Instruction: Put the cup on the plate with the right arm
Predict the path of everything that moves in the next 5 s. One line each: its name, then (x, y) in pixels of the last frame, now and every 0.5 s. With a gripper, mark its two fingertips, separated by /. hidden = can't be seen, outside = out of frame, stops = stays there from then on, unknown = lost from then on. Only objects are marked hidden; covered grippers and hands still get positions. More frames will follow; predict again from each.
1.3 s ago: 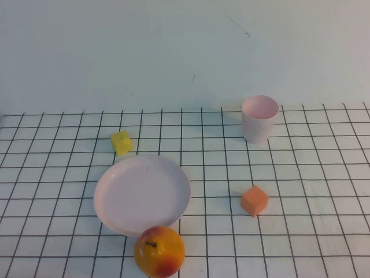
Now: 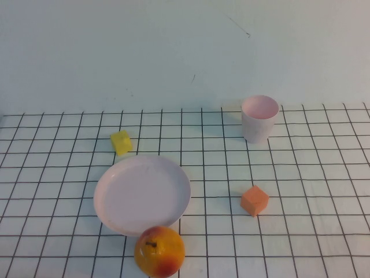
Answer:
pink cup: (260, 119) (260, 119) (260, 119) (260, 119) (260, 119) (260, 119) (260, 119) (260, 119) (260, 119) (262, 117) (232, 133)
robot's right gripper: outside outside outside outside outside outside outside (299, 87)/(299, 87) (268, 99)/(285, 91) (272, 110)/(274, 109) (242, 82)/(243, 81)

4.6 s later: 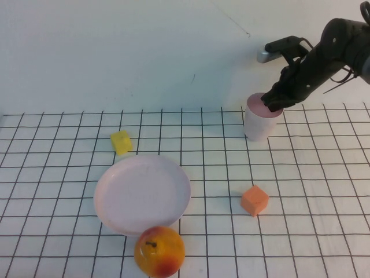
pink cup: (263, 116) (224, 137) (185, 158) (146, 178) (145, 179) stops
robot's right gripper: (272, 107)/(274, 106) (220, 89)/(221, 88) (157, 145)/(158, 144) (152, 163)/(153, 162) (148, 169)/(154, 158) (146, 89)/(150, 82) outside outside outside outside outside

